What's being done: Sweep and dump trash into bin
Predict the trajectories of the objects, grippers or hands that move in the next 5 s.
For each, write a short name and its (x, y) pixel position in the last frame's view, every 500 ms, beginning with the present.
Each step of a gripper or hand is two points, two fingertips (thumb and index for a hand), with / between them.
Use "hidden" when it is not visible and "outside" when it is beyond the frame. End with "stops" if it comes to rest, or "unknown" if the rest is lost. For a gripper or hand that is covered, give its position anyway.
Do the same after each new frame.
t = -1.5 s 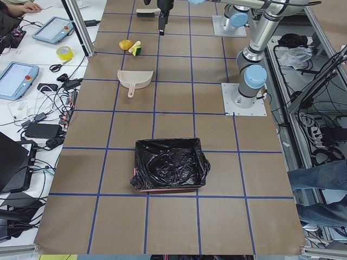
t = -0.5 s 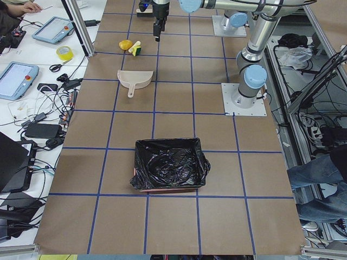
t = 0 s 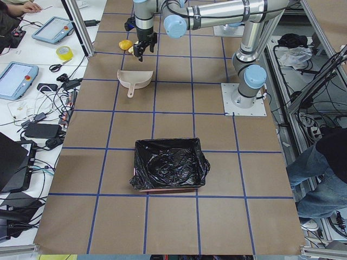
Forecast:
beige hand brush with black bristles: hidden hidden hidden (150, 11) (150, 11) (149, 11) (145, 12) (137, 17) (130, 27) (134, 34) (137, 41)
robot's left gripper: (142, 61)/(152, 52) (126, 79)/(140, 76) (122, 90)/(136, 88) (124, 92)/(138, 91) (127, 94)/(141, 92) (129, 93)/(140, 92) (132, 92)/(137, 91) (132, 91)/(137, 91) stops
robot's right gripper: outside (158, 5)/outside (163, 10)/(162, 5) (166, 13)/(165, 8) (166, 13)/(165, 9) (166, 12)/(165, 10) (163, 9)/(162, 7) (152, 15)/(151, 12) (147, 26)/(147, 23) (151, 36)/(151, 33) (156, 40)/(156, 37)

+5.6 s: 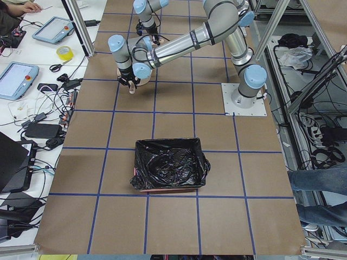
robot's right gripper: (159, 46)/(159, 43) (159, 50)/(159, 47) (160, 57)/(160, 55) (165, 63)/(165, 61) (168, 63)/(168, 61) (161, 45)/(161, 43) (148, 36)/(147, 33) (145, 44)/(145, 41) (151, 54)/(151, 52) (158, 63)/(158, 60) (162, 69)/(162, 67)

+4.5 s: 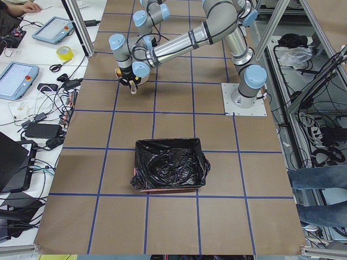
beige dustpan: (133, 76) (133, 76) (133, 76) (132, 74) (130, 71) (130, 72) (136, 82) (148, 100) (159, 118) (169, 139) (172, 157)
beige hand brush with black bristles: hidden hidden hidden hidden (145, 22) (146, 12) (147, 8) (147, 9) stops
curved toy croissant: hidden hidden hidden hidden hidden (134, 68) (140, 78) (152, 96) (163, 114) (171, 138) (173, 157)
yellow and green sponge: (136, 77) (136, 77) (136, 77) hidden hidden (136, 73) (141, 83) (151, 101) (161, 120) (168, 144) (169, 162)
robot's left gripper: (132, 89)/(137, 88) (132, 89)/(137, 88) (132, 89)/(137, 88) (132, 89)/(137, 88) (130, 86)/(135, 85) (128, 87)/(134, 86) (130, 96)/(135, 96) (135, 114)/(142, 115) (144, 136)/(150, 138) (148, 162)/(154, 166) (143, 178)/(149, 183)
robot's right gripper: (158, 63)/(158, 61) (162, 69)/(162, 67) (164, 66)/(165, 63) (162, 48)/(163, 46) (162, 25)/(163, 23) (162, 11)/(163, 9) (163, 6)/(163, 4) (162, 9)/(162, 7) (163, 11)/(163, 9) stops

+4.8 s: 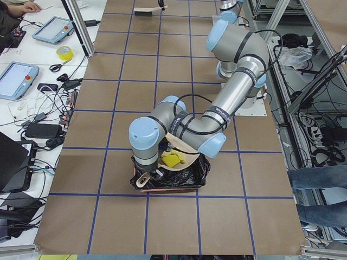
beige dustpan: (173, 154) (169, 160) (164, 165) (160, 170) (166, 170) (172, 170) (173, 168) (173, 166) (170, 156) (159, 133) (143, 107)
orange-yellow oval toy food: hidden hidden hidden (158, 155) (165, 155) (172, 154) (175, 154) (179, 154) stops
curved toy croissant: (175, 155) (171, 160) (167, 166) (163, 171) (172, 170) (180, 169) (184, 167) (188, 165) (191, 163) stops
yellow and green sponge: (171, 160) (167, 166) (163, 171) (158, 176) (166, 174) (173, 172) hidden hidden hidden (180, 173) (180, 173)
robot's left gripper: (146, 174)/(152, 178) (138, 182)/(143, 188) (128, 181)/(132, 187) (129, 177)/(133, 183) (136, 171)/(140, 176) (144, 169)/(148, 175) (147, 161)/(151, 167) (149, 158)/(153, 163) (144, 154)/(149, 160) (130, 135)/(136, 141) (114, 109)/(119, 114)
robot's right gripper: (163, 12)/(163, 9) (162, 12)/(163, 8) outside outside outside outside outside outside outside outside outside

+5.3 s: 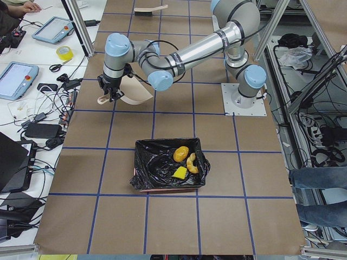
beige dustpan: (131, 91) (123, 78) (124, 73) (131, 75) (135, 78) (138, 80) stops
human hand on the left: (37, 6)/(42, 9) (37, 6)/(42, 9) (37, 6)/(42, 8) (37, 6)/(42, 8) (35, 6)/(38, 10) (32, 7)/(32, 12) (29, 5)/(30, 8) (30, 5)/(32, 8) (31, 6)/(34, 8) (32, 8)/(35, 9) (33, 9)/(36, 10)
robot's left gripper: (106, 97)/(111, 101) (106, 89)/(111, 91) (115, 85)/(120, 86) (125, 90)/(130, 90) (127, 92)/(132, 92) (129, 93)/(134, 93) (123, 90)/(134, 89) (122, 77)/(134, 76) (134, 57)/(145, 54) (151, 43)/(159, 37) (158, 40)/(163, 32)

